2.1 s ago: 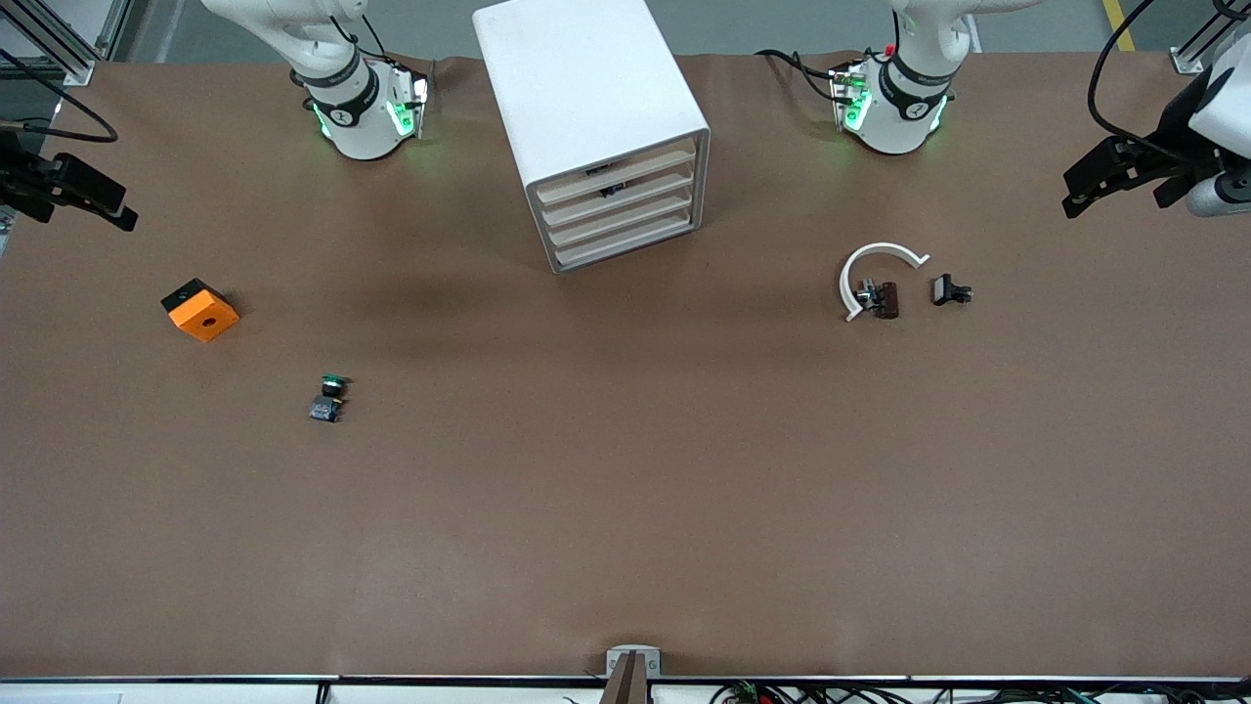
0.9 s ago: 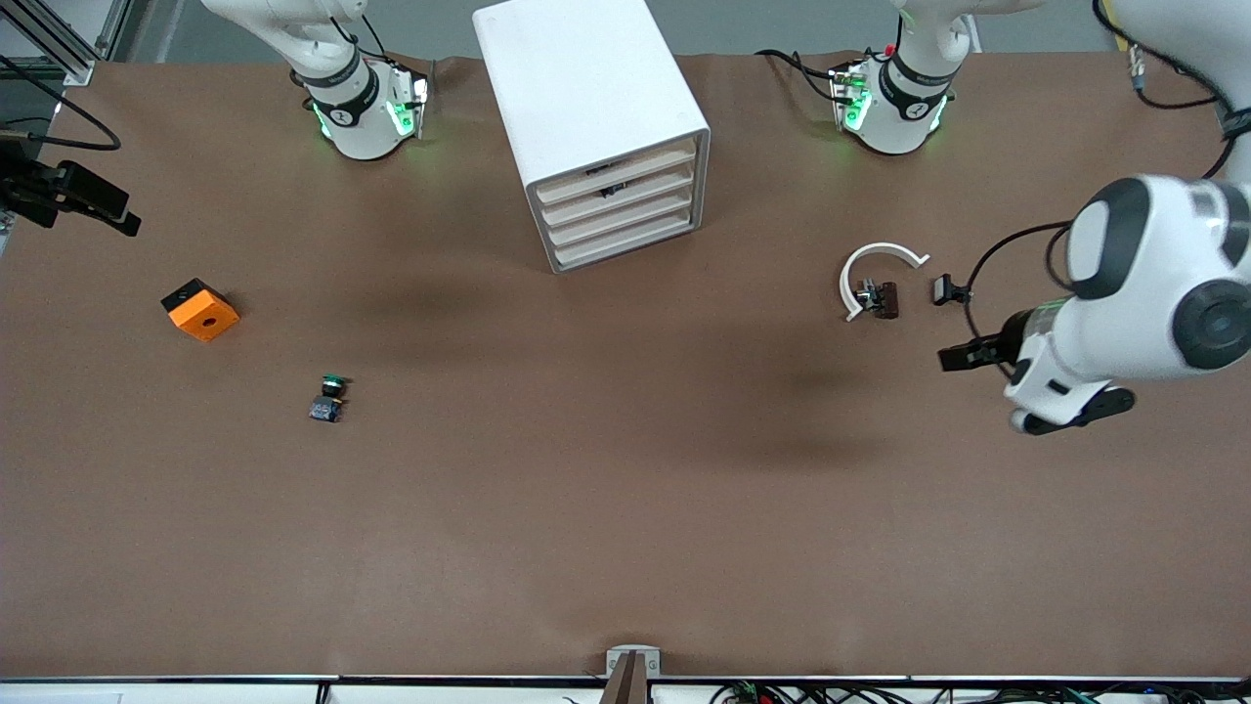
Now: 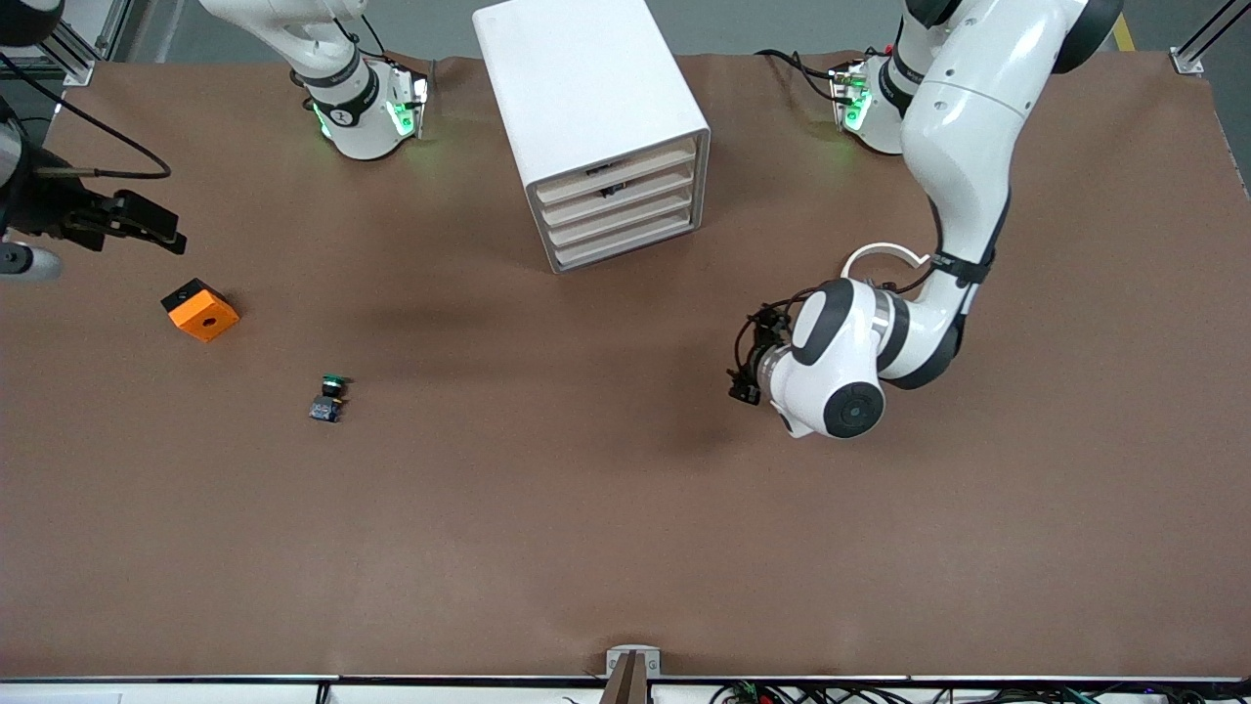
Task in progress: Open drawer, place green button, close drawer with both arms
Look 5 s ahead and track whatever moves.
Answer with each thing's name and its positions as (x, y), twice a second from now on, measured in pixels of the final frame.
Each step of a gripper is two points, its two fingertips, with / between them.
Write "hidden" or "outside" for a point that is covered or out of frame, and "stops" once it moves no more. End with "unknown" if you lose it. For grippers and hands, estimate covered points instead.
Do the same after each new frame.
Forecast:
green push button: (328, 399) (328, 399) (328, 399) (328, 399) (330, 397) (331, 395) (332, 393) (350, 356) (447, 290) (569, 263) (618, 266)
white drawer: (614, 205) (614, 205) (614, 205) (614, 205) (621, 216) (629, 229) (637, 241) stops
robot's left gripper: (735, 371)/(754, 322) (656, 323)/(661, 276) (635, 279)/(632, 244) (621, 232)/(619, 208) (620, 215)/(619, 211) (632, 240)/(632, 237) (648, 273)/(648, 269) (684, 335)/(684, 300) (755, 386)/(761, 333) (835, 433)/(857, 380) (845, 450)/(889, 411)
robot's right gripper: (106, 244)/(181, 247) (195, 336)/(258, 339) (253, 380)/(308, 386) (285, 403)/(336, 409) (298, 407)/(346, 416) (312, 399)/(350, 410) (323, 396)/(342, 402) (333, 366)/(354, 374) (431, 270)/(452, 286) (574, 236)/(587, 257) (607, 251)/(617, 271)

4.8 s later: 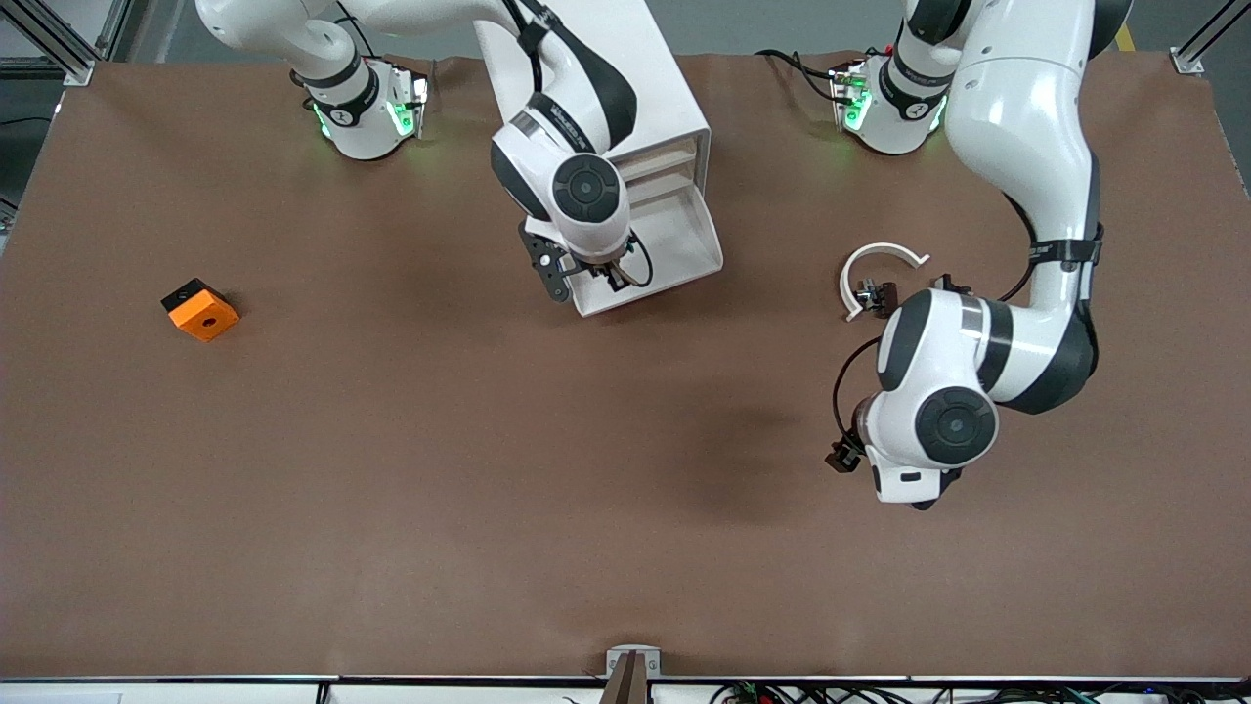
green push button: (610, 266) (627, 266) (625, 265) (623, 264) (619, 250) (606, 221) hidden hidden hidden hidden hidden
white drawer: (637, 248) (637, 248) (637, 248) (637, 248) (632, 237) (617, 211) stops
robot's left gripper: (840, 448)/(877, 401) (812, 417)/(860, 387) (736, 364)/(787, 347) (704, 329)/(753, 317) (671, 292)/(717, 278) (644, 252)/(689, 238) (634, 235)/(679, 221) (661, 293)/(705, 270) (778, 379)/(822, 340) (919, 411)/(974, 376) (1020, 352)/(1098, 330)
robot's right gripper: (598, 248)/(609, 269) (612, 246)/(622, 266) (615, 243)/(628, 268) (615, 233)/(641, 279) (566, 191)/(601, 242) (406, 190)/(459, 234) (255, 218)/(315, 249) (173, 232)/(243, 246) (139, 235)/(208, 241) (100, 195)/(173, 201) (76, 190)/(151, 196)

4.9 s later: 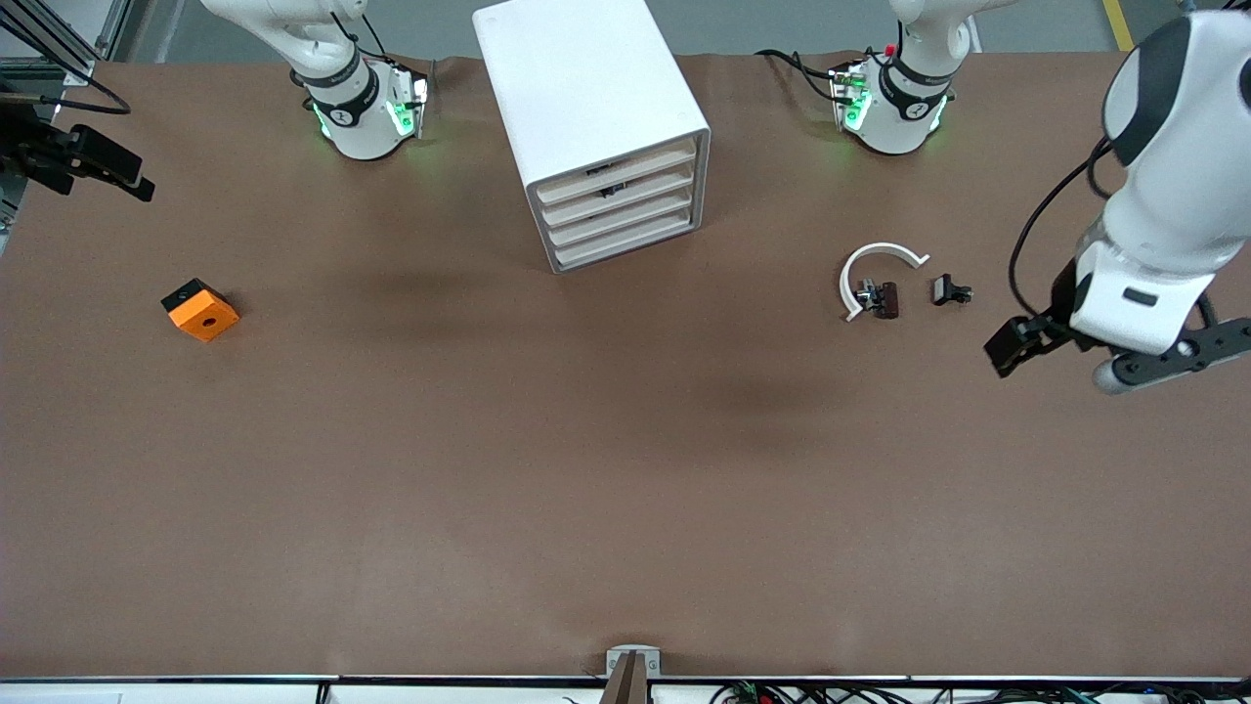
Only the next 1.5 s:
robot's left gripper: (1001, 371)/(1074, 347) (1101, 249)/(1189, 239) (1060, 183)/(1146, 180) (1060, 185)/(1145, 181)

